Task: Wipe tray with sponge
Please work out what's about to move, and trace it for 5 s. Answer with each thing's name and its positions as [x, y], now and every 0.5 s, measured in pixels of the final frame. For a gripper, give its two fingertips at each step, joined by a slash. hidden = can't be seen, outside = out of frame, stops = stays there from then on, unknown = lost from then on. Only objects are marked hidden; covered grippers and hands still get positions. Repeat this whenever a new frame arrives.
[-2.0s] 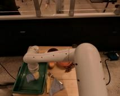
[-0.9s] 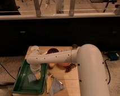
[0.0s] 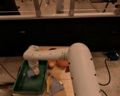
blue sponge: [32, 73] [27, 78] [33, 80] [33, 75] [28, 78] [31, 80] [36, 78] [32, 77] [26, 80] [31, 83] [35, 79]
robot's right gripper: [35, 72]/[34, 72] [30, 77]/[30, 77] [36, 79]/[35, 78] [37, 73]/[37, 72] [30, 75]/[30, 75] [32, 80]/[31, 80] [39, 76]/[38, 76] [33, 73]/[33, 73] [29, 78]/[28, 78] [34, 82]/[33, 81] [39, 77]/[38, 76]

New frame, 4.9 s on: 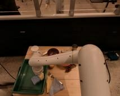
blue sponge: [36, 80] [32, 77] [31, 78] stops
robot's right gripper: [39, 78]/[38, 77] [35, 75]/[34, 75] [33, 77]/[32, 77] stops

